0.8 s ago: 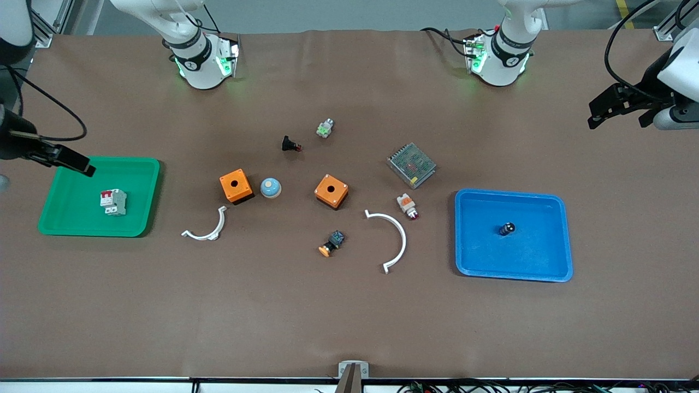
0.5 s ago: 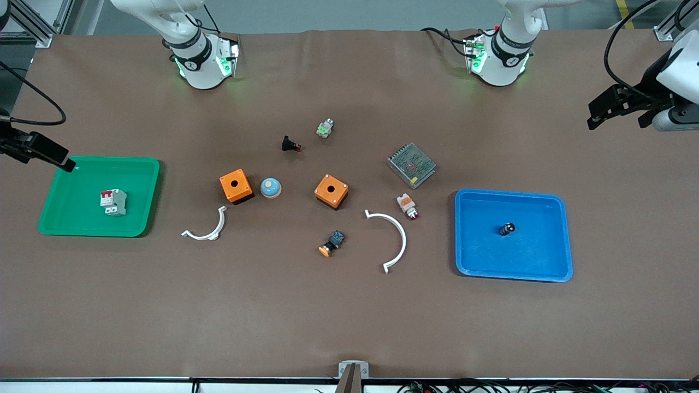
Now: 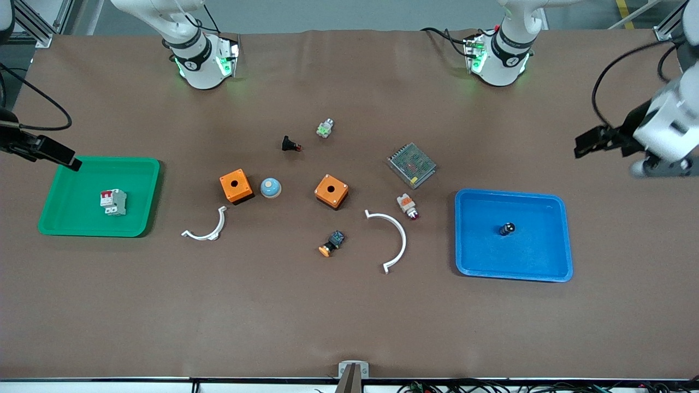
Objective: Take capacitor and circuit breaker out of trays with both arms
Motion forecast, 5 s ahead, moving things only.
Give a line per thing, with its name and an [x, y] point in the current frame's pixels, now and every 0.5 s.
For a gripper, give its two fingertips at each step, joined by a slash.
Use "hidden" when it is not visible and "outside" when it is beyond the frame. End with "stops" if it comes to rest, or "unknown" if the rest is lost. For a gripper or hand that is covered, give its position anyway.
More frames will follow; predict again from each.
white and red circuit breaker: [114, 202] [114, 202] [114, 202] [114, 202] [111, 202] [112, 203] [157, 209] [200, 217] [219, 228] [235, 236] [235, 237]
small black capacitor: [507, 229] [507, 229] [507, 229] [507, 229] [505, 228] [508, 227] [471, 207] [440, 191] hidden hidden hidden
robot's left gripper: [577, 155]/[620, 153] [539, 210]/[574, 208] [513, 230]/[540, 229] [501, 233]/[523, 232] [496, 230]/[514, 230] [504, 232]/[514, 232] [479, 213]/[490, 213] [414, 184]/[425, 183] [375, 172]/[384, 169] [360, 176]/[369, 172] [357, 190]/[375, 181]
robot's right gripper: [39, 158]/[78, 167] [47, 187]/[80, 193] [73, 208]/[103, 207] [89, 211]/[118, 207] [101, 207]/[116, 203] [102, 208]/[114, 205] [141, 214]/[154, 216] [203, 226]/[214, 232] [226, 237]/[236, 243] [205, 240]/[228, 253] [127, 229]/[159, 236]

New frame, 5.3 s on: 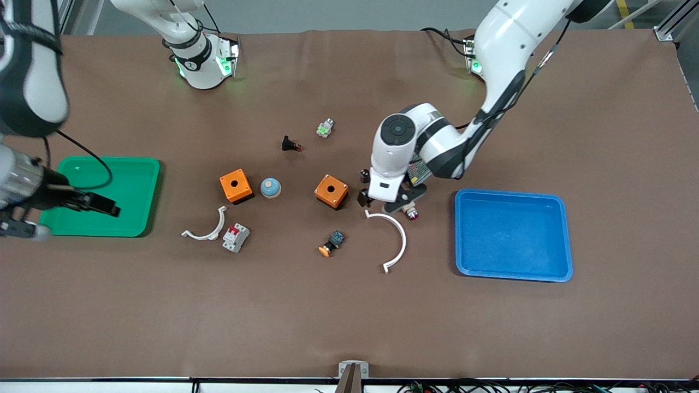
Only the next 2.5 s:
robot's left gripper: [367, 205]/[392, 191] [431, 231]/[461, 214] [520, 223]/[560, 211] [563, 177]/[610, 171] [593, 143]/[641, 140] [587, 128]/[635, 126]
robot's right gripper: [83, 207]/[117, 212] [41, 173]/[80, 176] [22, 169]/[64, 172] [14, 162]/[57, 166] [13, 151]/[57, 155] [9, 148]/[52, 153]

